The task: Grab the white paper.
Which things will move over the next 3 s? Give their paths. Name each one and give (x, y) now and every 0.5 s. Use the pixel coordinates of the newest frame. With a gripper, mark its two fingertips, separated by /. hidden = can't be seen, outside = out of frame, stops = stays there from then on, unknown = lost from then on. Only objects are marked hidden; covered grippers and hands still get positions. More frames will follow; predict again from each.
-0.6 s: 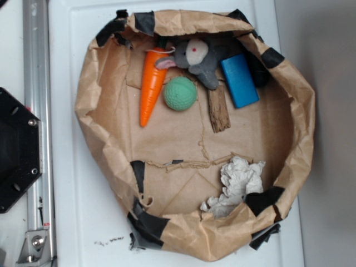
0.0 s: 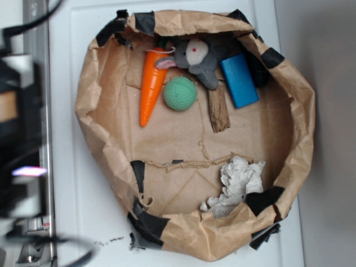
crumpled white paper: (236, 188) (239, 190) (241, 193) (244, 195) hidden hidden hidden
robot's right gripper: (30, 85)/(31, 169) (175, 74)/(174, 138) (220, 118)/(213, 171) (235, 156)/(226, 207) (252, 162)/(249, 207) (246, 171)/(245, 199) (212, 99)/(216, 128)

